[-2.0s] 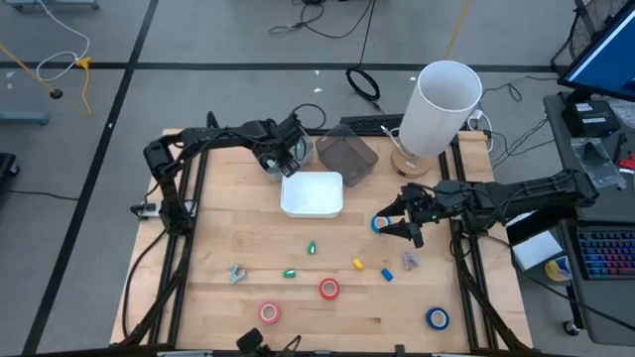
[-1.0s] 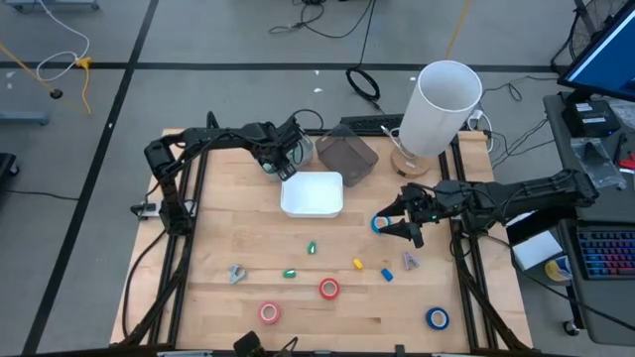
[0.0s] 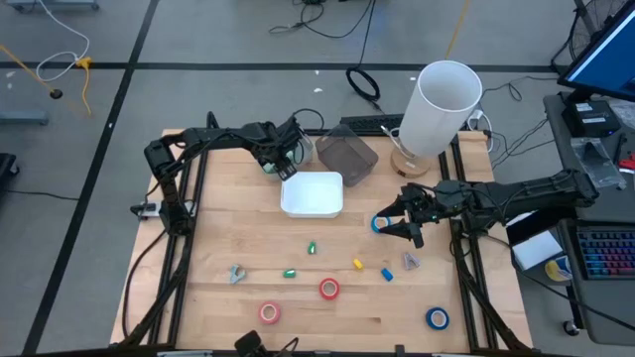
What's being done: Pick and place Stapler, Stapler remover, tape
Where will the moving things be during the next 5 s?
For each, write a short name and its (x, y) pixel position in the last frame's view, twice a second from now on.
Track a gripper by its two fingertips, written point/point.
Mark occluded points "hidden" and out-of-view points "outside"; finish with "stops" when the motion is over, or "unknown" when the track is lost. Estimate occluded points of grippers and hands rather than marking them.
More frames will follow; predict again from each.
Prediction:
robot's left gripper: (278, 156)/(283, 163) (276, 146)/(282, 154) (275, 197)/(279, 207) (290, 251)/(289, 263) (293, 272)/(292, 284) (291, 270)/(291, 282) (287, 270)/(288, 282) (290, 266)/(292, 277) (286, 267)/(287, 278) (286, 271)/(286, 275) (273, 247)/(274, 251)

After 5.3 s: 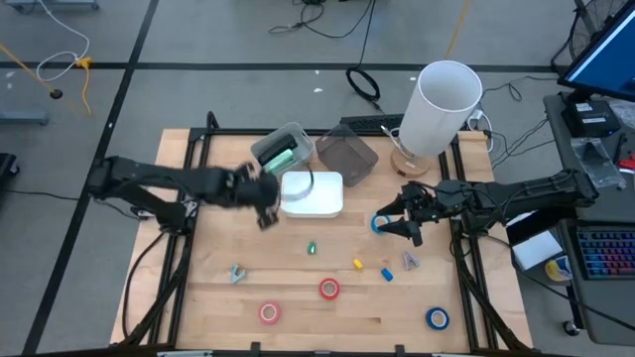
robot's left gripper: (273, 192)/(274, 195) (297, 136)/(299, 140) (302, 142)/(304, 145) (302, 145)/(304, 149) (300, 142)/(305, 150) (305, 132)/(310, 142) (312, 193)/(316, 204) (311, 234)/(318, 242) (306, 246)/(316, 251) stops
robot's right gripper: (378, 226)/(377, 213) (376, 218)/(377, 205) stops

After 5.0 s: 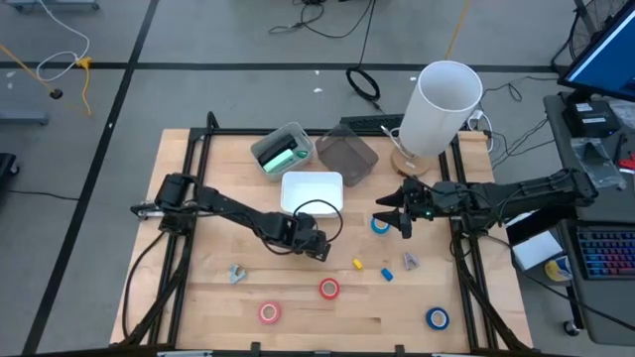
robot's left gripper: (307, 244)/(317, 248) (304, 249)/(311, 252) (305, 251)/(308, 253) (296, 210)/(300, 212) (293, 145)/(297, 147) (296, 122)/(300, 123) (302, 138)/(306, 139) (299, 144)/(303, 145) (300, 145)/(304, 147) (298, 144)/(308, 147) (301, 130)/(312, 134)

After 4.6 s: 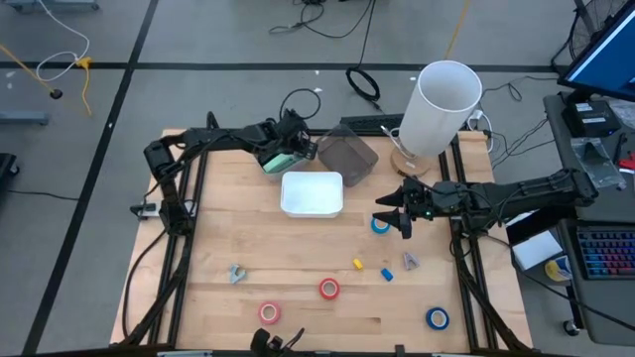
robot's left gripper: (298, 141)/(308, 145) (304, 133)/(314, 138) (321, 176)/(329, 186) (331, 216)/(338, 229) (349, 232)/(353, 247) (362, 242)/(363, 259) (364, 256)/(363, 271) stops

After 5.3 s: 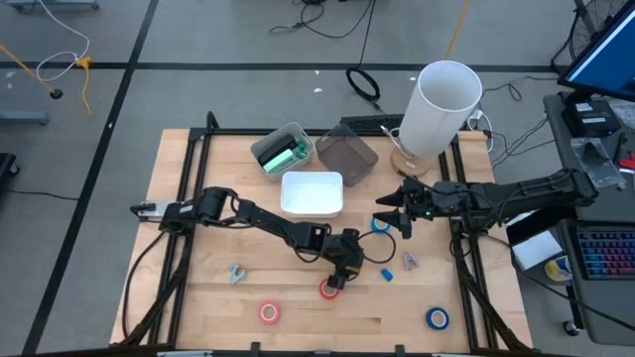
small yellow cap: hidden hidden (357, 264) hidden hidden hidden hidden hidden hidden hidden (300, 150)
robot's left gripper: (362, 260)/(358, 273) (360, 265)/(359, 271) (359, 255)/(359, 260) (323, 173)/(325, 177) (299, 135)/(302, 138) (295, 145)/(298, 148) (296, 144)/(299, 147) (298, 143)/(302, 148) (297, 139)/(305, 148) (311, 150)/(318, 160) (331, 213)/(333, 227)

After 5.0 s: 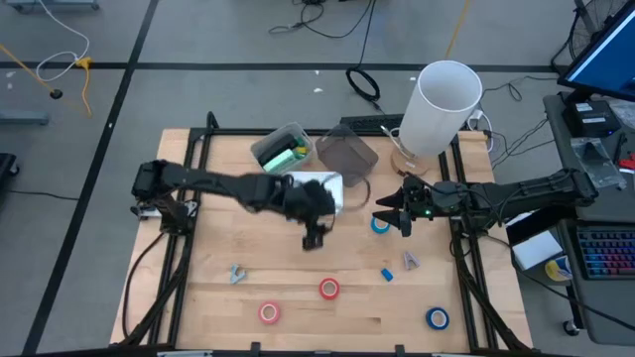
robot's left gripper: (331, 213)/(333, 227) (324, 226)/(325, 241) (297, 216)/(298, 230) (263, 214)/(262, 227) stops
robot's right gripper: (373, 213)/(376, 203) (374, 220)/(373, 206) (371, 238)/(372, 222) (366, 261)/(369, 250) (389, 269)/(394, 264) (389, 263)/(391, 260) (387, 265)/(394, 260) (383, 266)/(395, 258) (382, 276)/(394, 269) (381, 279)/(393, 274) (377, 278)/(388, 274)

